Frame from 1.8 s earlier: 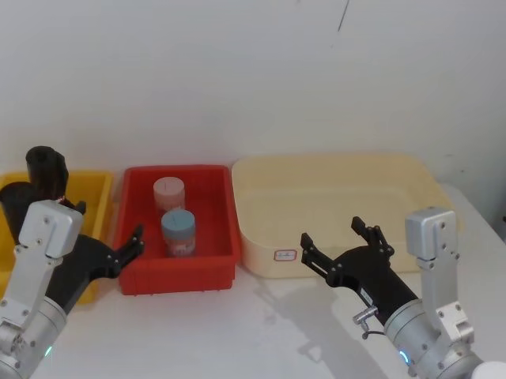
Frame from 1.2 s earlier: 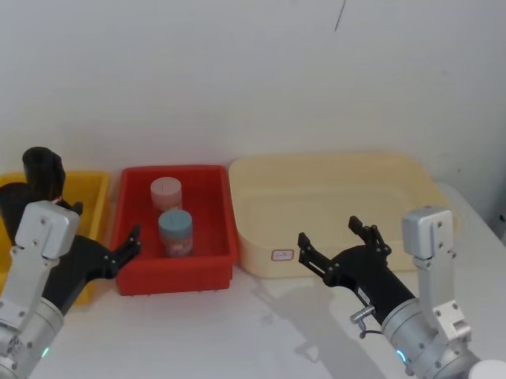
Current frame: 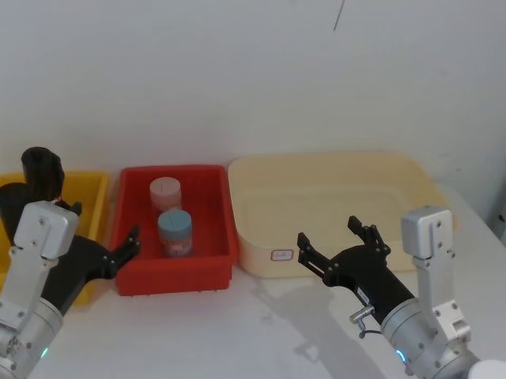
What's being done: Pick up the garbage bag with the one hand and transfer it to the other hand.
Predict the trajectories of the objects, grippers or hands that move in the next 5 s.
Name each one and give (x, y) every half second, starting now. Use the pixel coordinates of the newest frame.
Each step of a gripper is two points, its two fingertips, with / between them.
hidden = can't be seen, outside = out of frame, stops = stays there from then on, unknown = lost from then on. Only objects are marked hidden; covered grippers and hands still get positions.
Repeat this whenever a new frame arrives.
black garbage bag roll: (26, 231) (26, 231) (26, 231) (26, 231) (26, 231) (26, 231) (26, 231) (34, 195) (43, 160) (88, 131) (142, 110)
robot's left gripper: (86, 202)/(141, 226) (57, 222)/(114, 243) (9, 226)/(71, 240) outside/(42, 223) outside/(38, 207) outside/(52, 199) (14, 187)/(48, 194) (19, 179)/(49, 186) (26, 112)/(58, 122) (65, 41)/(97, 52) (134, 58)/(162, 67)

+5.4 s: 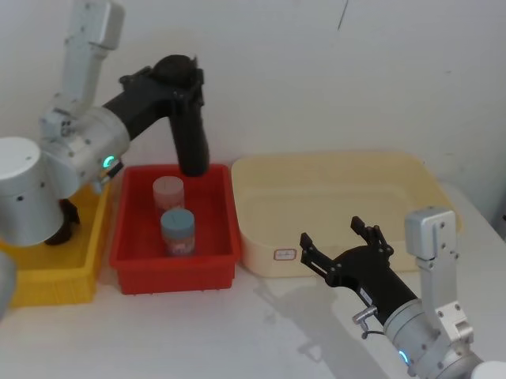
black garbage bag roll: (185, 115) (198, 119) (212, 122) (220, 124) (222, 124) (222, 124) (222, 124) (222, 124) (222, 125) (227, 126) (254, 134)
robot's left gripper: (180, 63)/(206, 71) (209, 70)/(235, 79) (218, 72)/(243, 81) (221, 73)/(246, 82) (221, 73)/(246, 83) (222, 73)/(247, 82) (222, 73)/(247, 82) (222, 73)/(247, 82) (222, 73)/(247, 82) (219, 72)/(250, 84) (209, 70)/(256, 87)
robot's right gripper: (301, 233)/(350, 215) (298, 230)/(347, 213) (264, 212)/(311, 194) (229, 191)/(276, 171) (218, 175)/(265, 155) (213, 171)/(259, 153) (208, 167)/(253, 150) (204, 165)/(242, 151) (210, 162)/(232, 154) (212, 163)/(234, 155) (225, 161)/(248, 155)

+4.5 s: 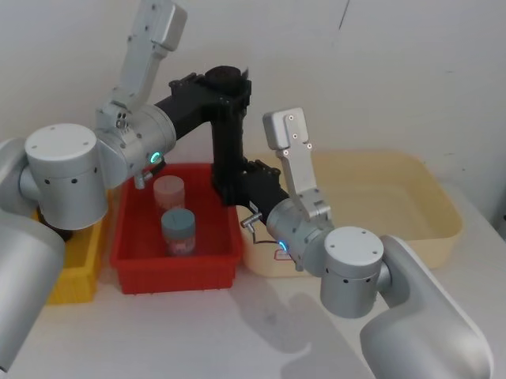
black garbage bag roll: (227, 126) (254, 134) (280, 142) (297, 160) (298, 193) (302, 214) stops
robot's left gripper: (219, 72)/(250, 84) (209, 70)/(256, 87) (184, 78)/(232, 92) (143, 80)/(194, 91) (110, 78)/(163, 88) (99, 77)/(153, 87) (96, 77)/(150, 87) stops
robot's right gripper: (212, 163)/(234, 155) (225, 161)/(248, 155) (261, 169)/(282, 165) (297, 184)/(318, 181) (309, 190)/(348, 183) (303, 193)/(346, 184) (267, 205)/(310, 191) (208, 214)/(252, 194) (167, 226)/(212, 201) (141, 240)/(187, 213) (140, 226)/(187, 206)

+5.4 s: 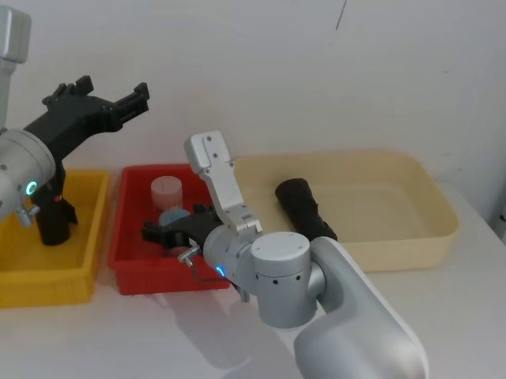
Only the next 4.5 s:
small jar with blue lid: (176, 233) (176, 233) (178, 232) (182, 225) (218, 197) (275, 158) (267, 236) stops
robot's left gripper: (94, 77)/(149, 87) (94, 77)/(149, 87) (94, 77)/(149, 87) (94, 77)/(149, 87) (94, 77)/(149, 87) (94, 77)/(149, 87) (94, 77)/(149, 87) (94, 77)/(149, 87) (102, 90)/(155, 102) (124, 123)/(173, 139)
robot's right gripper: (146, 219)/(192, 202) (150, 220)/(195, 205) (152, 222)/(194, 208) (158, 217)/(188, 206) (190, 164)/(221, 159) (264, 126)/(295, 128) (291, 136)/(336, 140) (277, 153)/(321, 150) (249, 181)/(291, 166) (224, 215)/(264, 190)

